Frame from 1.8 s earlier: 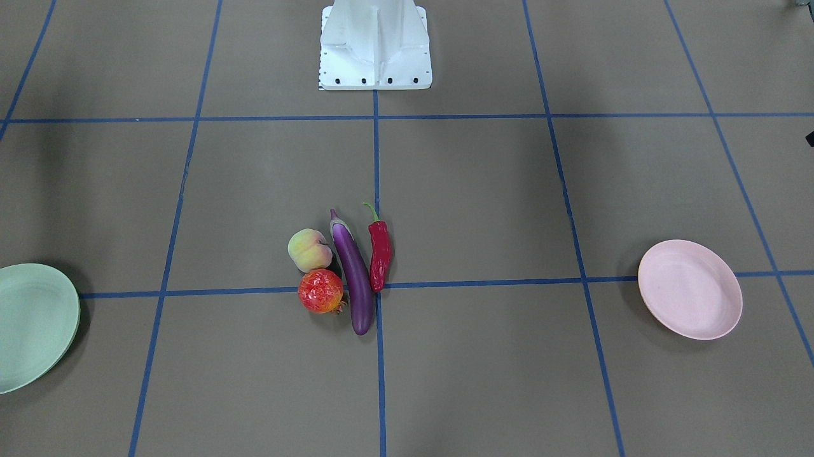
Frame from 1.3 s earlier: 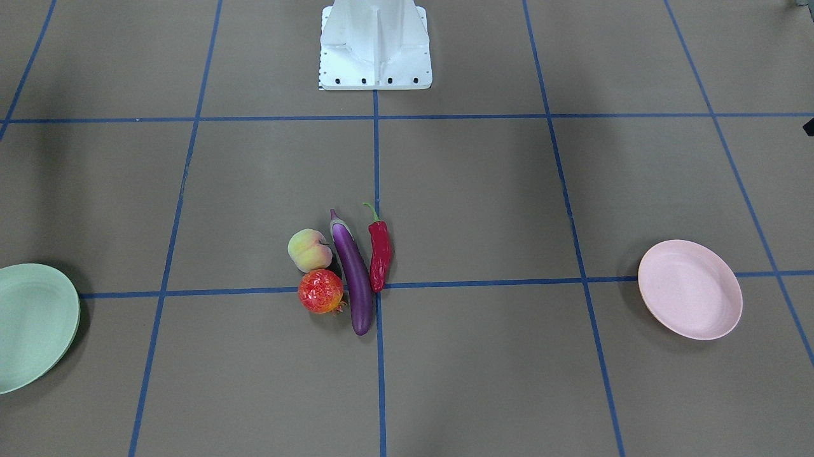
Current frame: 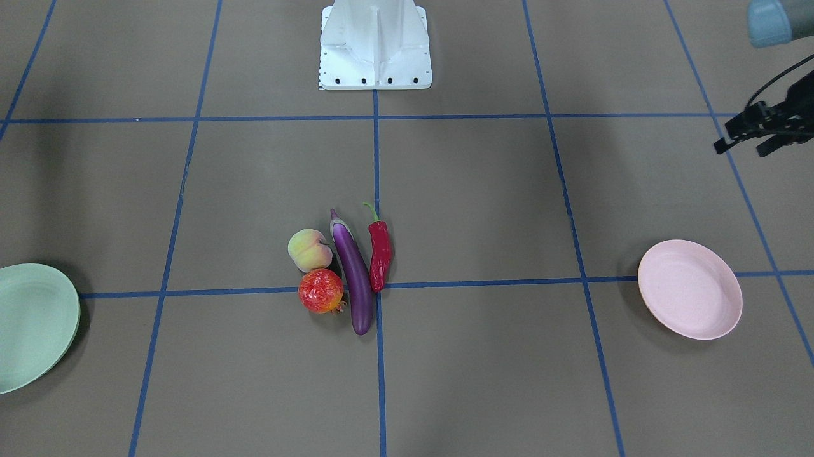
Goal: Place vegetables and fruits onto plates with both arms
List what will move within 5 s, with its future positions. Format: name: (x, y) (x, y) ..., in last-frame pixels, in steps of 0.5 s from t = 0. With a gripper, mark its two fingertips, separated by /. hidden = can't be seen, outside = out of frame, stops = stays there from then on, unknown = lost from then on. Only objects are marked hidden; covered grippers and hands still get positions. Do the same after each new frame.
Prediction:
red chili pepper: (379, 251) (379, 251) (379, 251) (379, 251) (379, 251) (379, 251) (383, 256) (424, 260) (553, 259) (609, 259) (619, 259)
robot's left gripper: (749, 156)/(709, 153) (601, 180)/(559, 176) (485, 192)/(440, 188) (425, 213)/(381, 210) (408, 229)/(365, 226) (404, 235)/(364, 232) (394, 237)/(369, 235) (418, 241)/(402, 242) (563, 237)/(548, 239) (612, 238)/(597, 240) (612, 238)/(597, 241)
robot's right gripper: outside outside outside (2, 170)/outside (44, 176)/outside (57, 177)/(9, 191) (93, 180)/(46, 192) (185, 185)/(137, 191) (290, 200)/(245, 193) (316, 232)/(275, 224) (316, 241)/(275, 233)

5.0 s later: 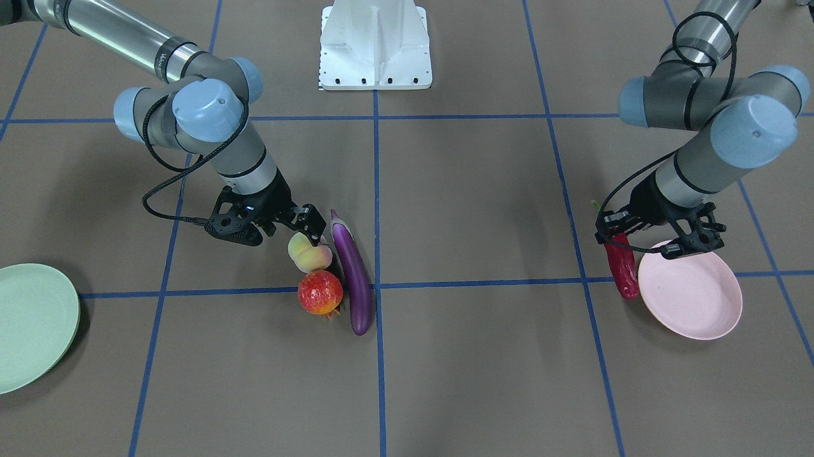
red chili pepper: (619, 259) (618, 259) (617, 259) (617, 259) (629, 261) (668, 267) (707, 273) (710, 286) (703, 292) stops
yellow-pink peach: (309, 250) (309, 250) (309, 250) (309, 250) (300, 252) (272, 260) (243, 268) (164, 296) hidden hidden hidden
red pomegranate: (320, 292) (320, 292) (320, 292) (320, 292) (318, 296) (311, 309) (303, 322) stops
robot's left gripper: (612, 238)/(597, 241) (611, 238)/(596, 241) (610, 238)/(595, 241) (609, 238)/(594, 241) (609, 238)/(594, 241) (613, 239)/(599, 242) (691, 250)/(675, 251) (718, 273)/(701, 275) (699, 283)/(664, 289) (569, 273)/(526, 282) (447, 251)/(401, 258)
robot's right gripper: (316, 241)/(275, 233) (323, 243)/(282, 235) (329, 247)/(288, 239) (332, 246)/(291, 238) (334, 248)/(294, 240) (330, 251)/(295, 244) (285, 260)/(250, 252) (189, 286)/(152, 277) (74, 330)/(33, 321) outside outside

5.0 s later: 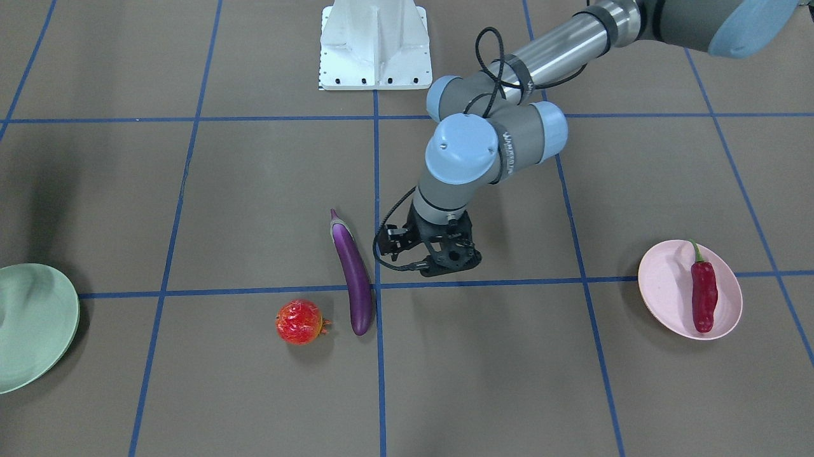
purple eggplant: (354, 274) (354, 274) (354, 274) (357, 274) (392, 276) (446, 280) (499, 283) (521, 284) stops
robot's left gripper: (441, 250)/(396, 258) (386, 241)/(340, 250) (374, 245)/(330, 253) (368, 247)/(331, 254) (352, 245)/(335, 249) (395, 258)/(378, 262) (497, 248)/(481, 251) (510, 248)/(495, 251) stops
robot's right gripper: outside (41, 310)/outside (135, 302)/(88, 299) (176, 295)/(130, 291) (198, 296)/(152, 293) (244, 310)/(196, 305) (300, 311)/(255, 300) (315, 320)/(276, 301) (321, 316)/(283, 298) (321, 318)/(283, 299) (319, 323)/(281, 304)

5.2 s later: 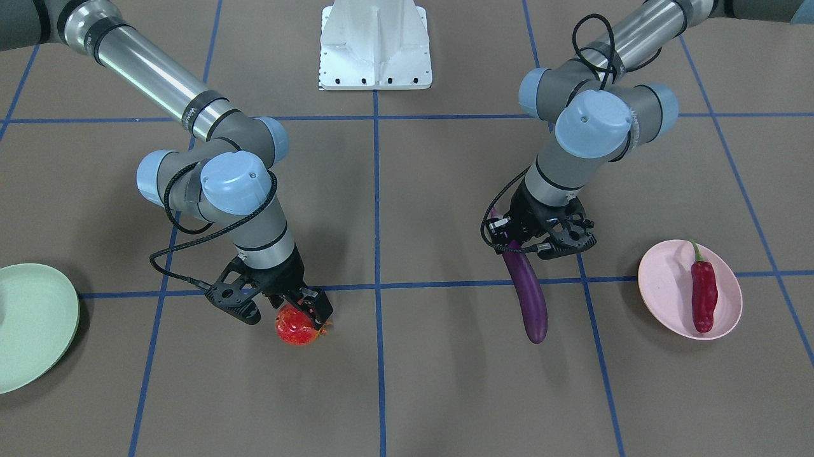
purple eggplant: (525, 284) (532, 287) (538, 289) (621, 279) (658, 275) (669, 275) (680, 274) stops
red pomegranate: (299, 322) (296, 324) (293, 326) (217, 332) (147, 329) (80, 321) (14, 314) (14, 313) (20, 308) (32, 294) (36, 288)
robot's left gripper: (511, 248)/(496, 251) (510, 248)/(496, 251) (523, 251)/(508, 254) (608, 246)/(593, 249) (651, 241)/(637, 245) (677, 242)/(645, 252) (695, 241)/(657, 255) (695, 231)/(656, 246) (691, 224)/(651, 239) stops
robot's right gripper: (320, 324)/(281, 305) (319, 324)/(284, 307) (312, 327)/(279, 312) (247, 336)/(214, 319) (152, 335)/(121, 320) (69, 335)/(37, 321) (26, 318)/outside (20, 313)/outside (28, 306)/outside (22, 292)/outside (27, 266)/outside

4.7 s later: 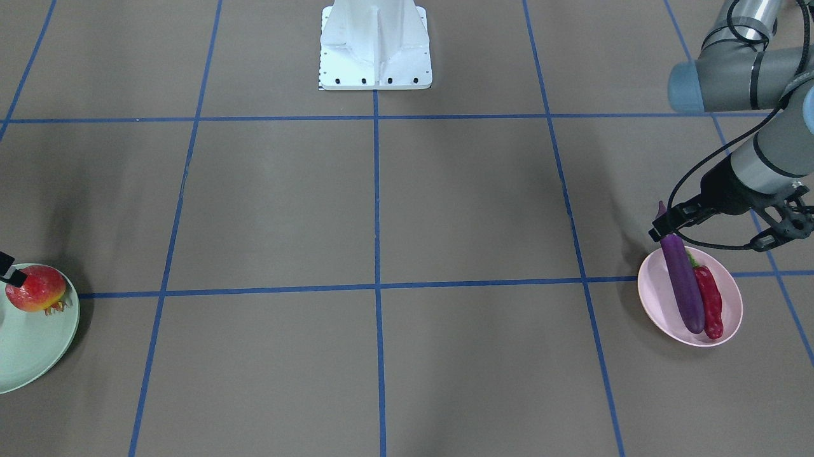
robot's left gripper: (691, 222)/(652, 237) (692, 221)/(653, 236) (692, 222)/(651, 234) (698, 225)/(653, 230) (728, 228)/(679, 224) (772, 226)/(722, 220) (809, 206)/(764, 203) outside/(777, 176) outside/(782, 155) outside/(795, 150) outside/(795, 151)
robot's right gripper: (23, 281)/outside (26, 263)/outside (21, 262)/outside (10, 259)/outside (1, 255)/outside outside outside outside outside stops

